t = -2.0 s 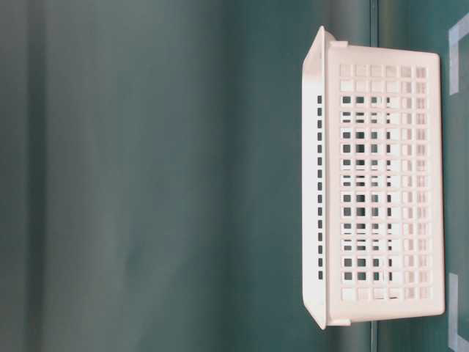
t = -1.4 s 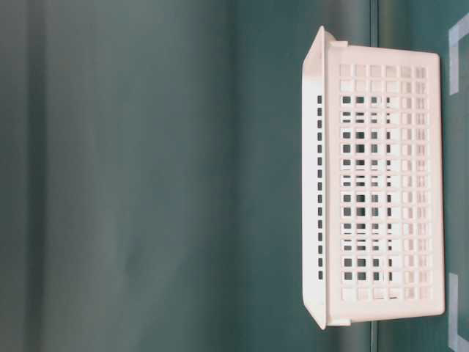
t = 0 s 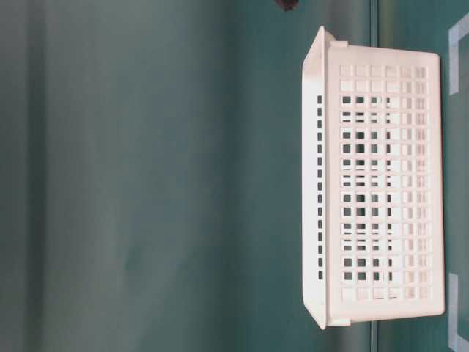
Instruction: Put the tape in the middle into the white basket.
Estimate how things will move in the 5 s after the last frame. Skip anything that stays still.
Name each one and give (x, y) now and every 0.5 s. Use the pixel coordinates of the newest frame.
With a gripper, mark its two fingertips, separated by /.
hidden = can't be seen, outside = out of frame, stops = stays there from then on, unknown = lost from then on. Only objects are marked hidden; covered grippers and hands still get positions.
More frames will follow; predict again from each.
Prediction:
robot's right gripper: outside/(313, 27) (346, 35)/(344, 62) (397, 77)/(384, 95) (447, 114)/(425, 121) outside/(461, 150) outside outside outside outside outside outside

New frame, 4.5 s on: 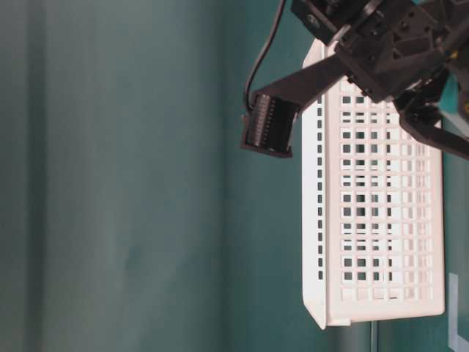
teal tape roll: hidden hidden hidden hidden hidden hidden hidden hidden hidden (383, 165) (335, 155)
robot's right gripper: outside outside outside outside outside outside outside outside outside (386, 216)/(377, 205) (275, 189)/(283, 183)

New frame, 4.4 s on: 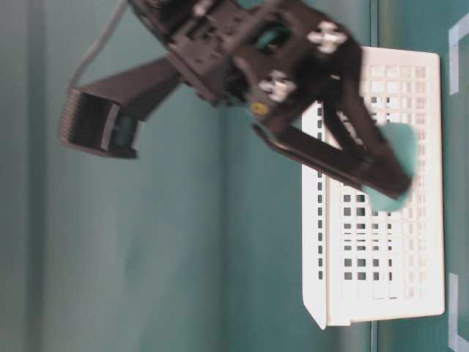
teal tape roll: (391, 167) (343, 157) (295, 146) (265, 138) (276, 142) (284, 145) (288, 148) (293, 151) (363, 190) (407, 212) (413, 213)
robot's right gripper: (414, 220)/(401, 208) (279, 194)/(286, 188) (282, 184)/(288, 177) (274, 183)/(277, 168) (289, 180)/(291, 160) (295, 196)/(296, 174) (297, 197)/(298, 175) (298, 198)/(299, 171) (299, 200)/(298, 168) (300, 202)/(298, 170) (308, 213)/(304, 184)

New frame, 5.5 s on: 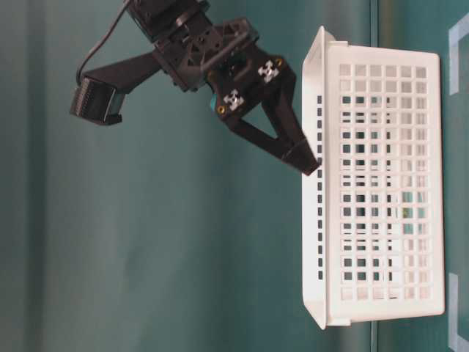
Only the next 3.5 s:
robot's right gripper: (326, 197)/(318, 177) (353, 187)/(338, 176) (395, 162)/(368, 166) (357, 139)/(339, 149) (319, 63)/(311, 91) outside/(281, 33) outside outside

